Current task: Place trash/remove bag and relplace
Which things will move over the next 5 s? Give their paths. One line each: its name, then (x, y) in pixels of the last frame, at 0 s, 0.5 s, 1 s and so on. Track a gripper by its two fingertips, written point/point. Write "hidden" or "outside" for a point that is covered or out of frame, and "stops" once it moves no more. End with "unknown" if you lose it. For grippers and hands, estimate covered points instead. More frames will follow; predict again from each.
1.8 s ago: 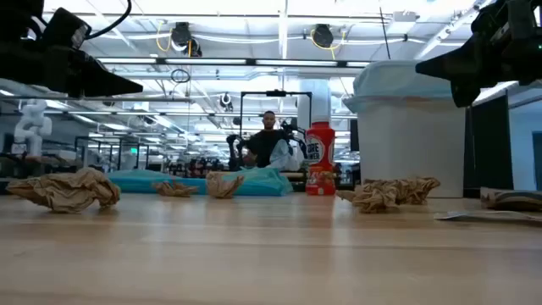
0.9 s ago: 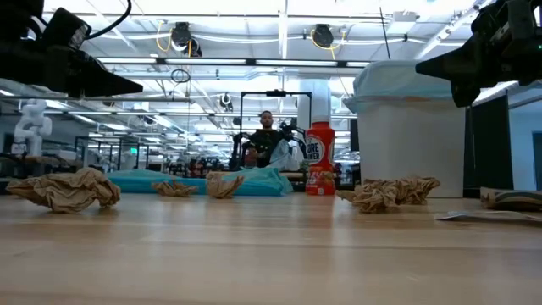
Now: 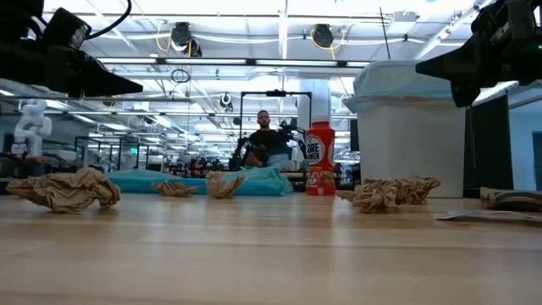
left gripper: (142, 89)/(142, 86) (142, 89)/(142, 86) (142, 89)/(142, 86) (142, 89)/(142, 86) (142, 89)/(142, 86) (142, 89)/(142, 86) (144, 77)/(144, 75) stops
right gripper: (416, 67)/(416, 70) (416, 67)/(416, 70) (416, 67)/(416, 71) (416, 68)/(416, 72) (401, 42)/(401, 45) (367, 3)/(369, 4) (317, 35)/(320, 36) (304, 84)/(316, 85) (307, 119)/(325, 115) (307, 128)/(325, 118) (309, 127)/(318, 121)

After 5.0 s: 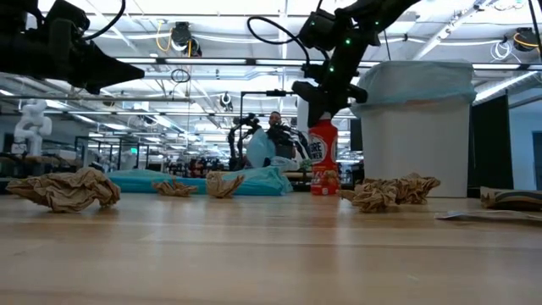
red drink bottle: (324, 156) (298, 130) (342, 90) (387, 50) hidden hidden hidden hidden hidden hidden hidden
white lined trash bin: (415, 129) (415, 129) (415, 129) (415, 129) (415, 129) (415, 129) (411, 127) (400, 124) (381, 119) (374, 117) (370, 115)
left gripper: (144, 75)/(144, 72) (144, 75)/(144, 72) (144, 75)/(144, 72) (144, 75)/(144, 72) (144, 72)/(144, 69) (144, 69)/(144, 66) (146, 75)/(146, 72) (149, 83)/(149, 80) (157, 84)/(157, 81) (182, 104)/(183, 101) (209, 125)/(210, 122)
right gripper: (309, 127)/(318, 121) (285, 96)/(294, 91) (328, 60)/(338, 53) (370, 23)/(382, 14) (378, 33)/(394, 25) (375, 52)/(391, 46) (371, 65)/(380, 64) (368, 78)/(376, 78) (351, 69)/(356, 69) (344, 65)/(350, 65) (341, 62)/(346, 62)

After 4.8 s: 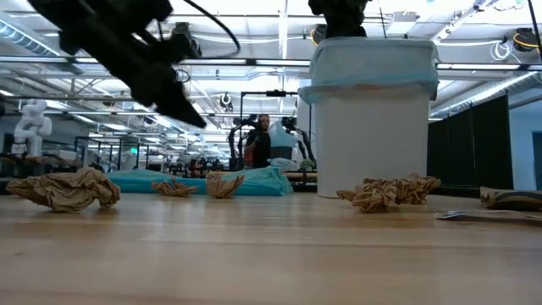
white lined trash bin: (373, 116) (367, 114) (362, 112) (356, 111) (350, 108) stops
crumpled brown paper ball: (224, 185) (231, 160) (239, 136) (245, 100) (243, 17) (269, 2) (299, 1) hidden hidden hidden hidden
left gripper: (203, 127)/(205, 125) (217, 122)/(219, 119) (230, 117)/(233, 114) (241, 113)/(244, 110) outside (278, 0)/(279, 0) (296, 1)/(298, 0) (315, 8)/(317, 7) (327, 20)/(329, 20) (321, 34)/(324, 34) (247, 58)/(249, 56)
right gripper: (343, 64)/(348, 64) (337, 60)/(342, 60) (331, 55)/(337, 55) (321, 46)/(327, 46) (294, 20)/(304, 20) (332, 14)/(338, 13) (368, 40)/(374, 40) (364, 47)/(370, 47) (354, 41)/(360, 41) (345, 34)/(351, 34) (337, 27)/(343, 27)

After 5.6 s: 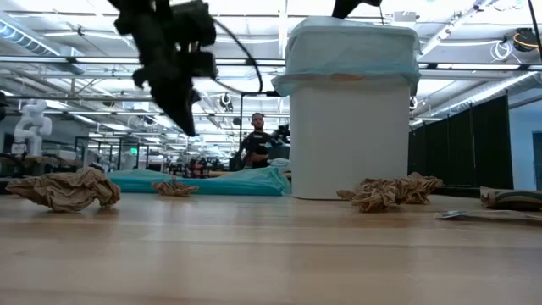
white lined trash bin: (350, 108) (350, 108) (350, 108) (350, 108) (345, 106) (324, 98) (302, 91) stops
small crumpled brown paper: (174, 188) (173, 188) (177, 176) (206, 111) (228, 36) hidden hidden hidden hidden hidden hidden
folded teal trash bag: (200, 182) (200, 182) (200, 182) (200, 182) (195, 182) (182, 182) (168, 181) stops
left gripper: (191, 136)/(194, 134) (173, 173)/(177, 171) (170, 183)/(176, 180) (203, 115)/(206, 112) (232, 39)/(234, 37) (242, 29)/(244, 28) (252, 19)/(254, 19) (251, 22)/(253, 22) (247, 27)/(249, 27) (223, 27)/(225, 27) (153, 87)/(157, 86)
right gripper: (331, 17)/(337, 19) (331, 16)/(337, 19) (338, 17)/(345, 20) (371, 33)/(377, 34) (374, 52)/(380, 52) (362, 38)/(368, 38) (350, 24)/(356, 24) (355, 29)/(361, 30) (365, 40)/(370, 41) (384, 44)/(388, 46) (389, 43)/(393, 45)

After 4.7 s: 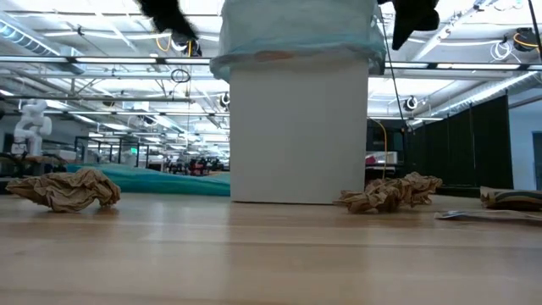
white lined trash bin: (299, 91) (299, 91) (299, 91) (299, 91) (299, 91) (299, 91) (299, 91) (298, 91) (294, 91) (273, 95) (254, 98)
crumpled brown paper: (418, 190) (418, 190) (418, 190) (418, 190) (418, 190) (418, 190) (418, 190) (418, 190) (418, 190) (421, 180) (425, 169)
folded teal trash bag: (165, 180) (165, 180) (165, 180) (165, 180) (165, 180) (165, 180) (165, 180) (165, 180) (164, 179) (159, 175) (154, 170)
left gripper: (194, 39)/(197, 39) (126, 119)/(130, 117) (99, 173)/(105, 171) (88, 186)/(94, 183) (89, 187)/(96, 184) (77, 193)/(86, 190) (95, 172)/(99, 170) (140, 106)/(143, 103) (178, 56)/(180, 52) stops
right gripper: (392, 48)/(396, 50) (386, 40)/(391, 42) (385, 37)/(389, 40) (385, 37)/(389, 40) (385, 37)/(390, 40) (389, 41)/(394, 44) (407, 66)/(412, 69) (415, 113)/(421, 116) (419, 159)/(428, 162) stops

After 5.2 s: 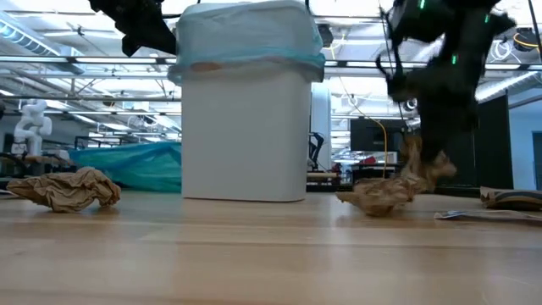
white lined trash bin: (246, 100) (247, 100) (252, 99) (294, 99) stops
crumpled brown paper: (426, 164) (372, 10) hidden hidden hidden hidden hidden hidden hidden hidden hidden
large crumpled brown paper: (378, 197) (389, 197) (389, 197) (389, 197) (389, 197) (389, 197) (389, 197) (389, 197) (395, 198) (402, 199) (406, 200)
folded teal trash bag: (152, 168) (153, 168) (154, 169) (161, 177) stops
left gripper: (182, 56)/(184, 53) (183, 55)/(185, 53) (191, 53)/(192, 50) (229, 50)/(230, 47) (210, 34)/(212, 30) (191, 19)/(192, 15) (189, 29)/(192, 25) (189, 31)/(191, 28) stops
right gripper: (422, 161)/(429, 163) (373, 7)/(381, 10) outside (296, 2)/(305, 1) outside (400, 23)/(405, 26) (389, 138)/(402, 146) (376, 176)/(389, 184) (355, 121)/(366, 128) (333, 49)/(341, 54) (320, 5)/(327, 10)

